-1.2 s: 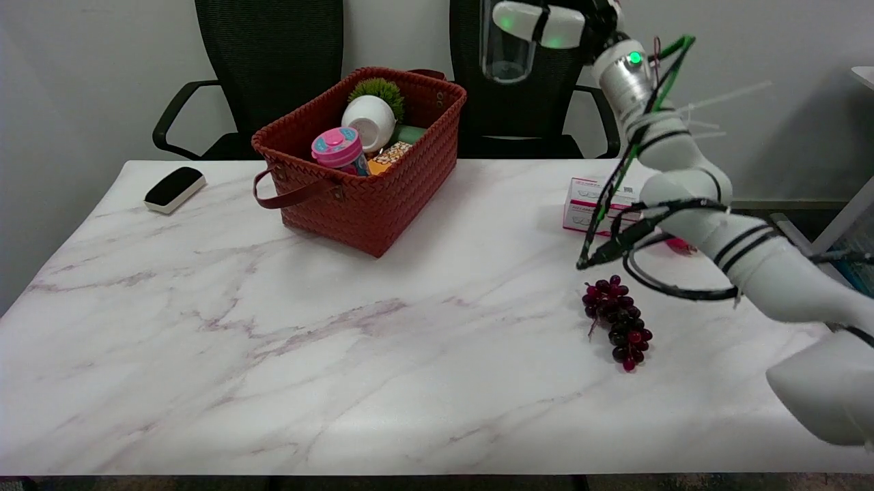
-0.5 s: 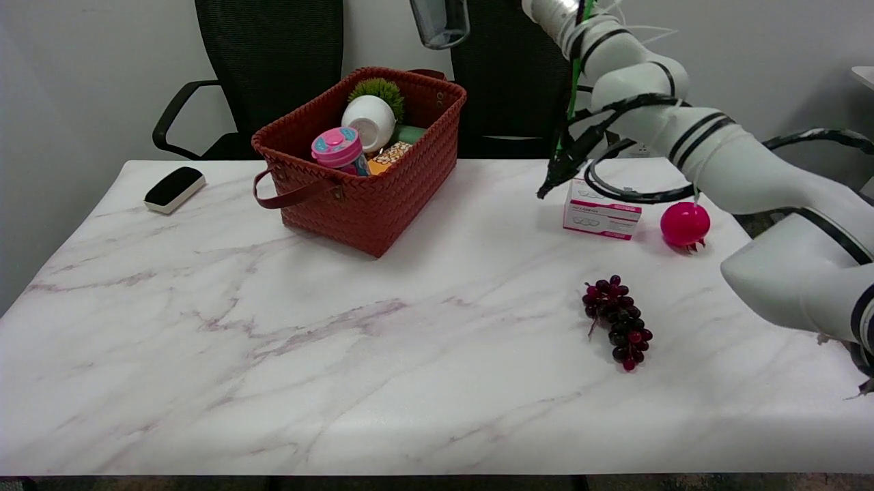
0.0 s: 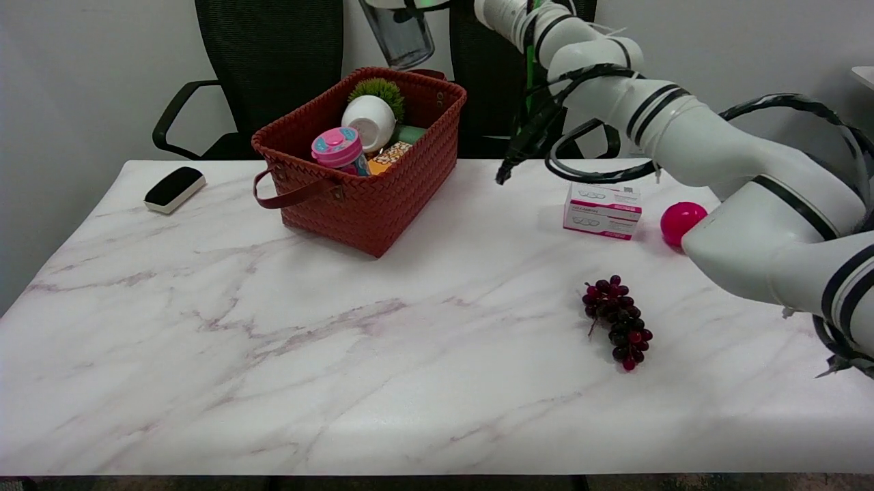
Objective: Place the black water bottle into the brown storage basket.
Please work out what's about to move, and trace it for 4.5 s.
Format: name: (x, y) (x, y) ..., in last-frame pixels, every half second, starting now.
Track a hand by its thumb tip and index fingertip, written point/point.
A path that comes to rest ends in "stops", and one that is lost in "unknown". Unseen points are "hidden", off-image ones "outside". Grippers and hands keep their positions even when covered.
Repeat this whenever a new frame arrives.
black translucent water bottle: (392, 3) (361, 25) (357, 40) (363, 44) (364, 56) (364, 72) (361, 105) (352, 147) stops
cup with pink lid: (341, 155) (341, 155) (341, 155) (341, 155) (341, 155) (343, 154) (351, 149) (369, 158) stops
white cup: (367, 124) (367, 124) (367, 124) (367, 124) (367, 124) (360, 126) (330, 135) stops
five-fingered robot hand: (370, 0)/(396, 0) (343, 28)/(367, 13) (342, 44)/(365, 30) (348, 48)/(374, 37) (349, 59)/(375, 47) (351, 69)/(380, 54) (359, 75)/(396, 45) (361, 56)/(404, 27) (413, 16)/(440, 3) (497, 61)/(524, 14)

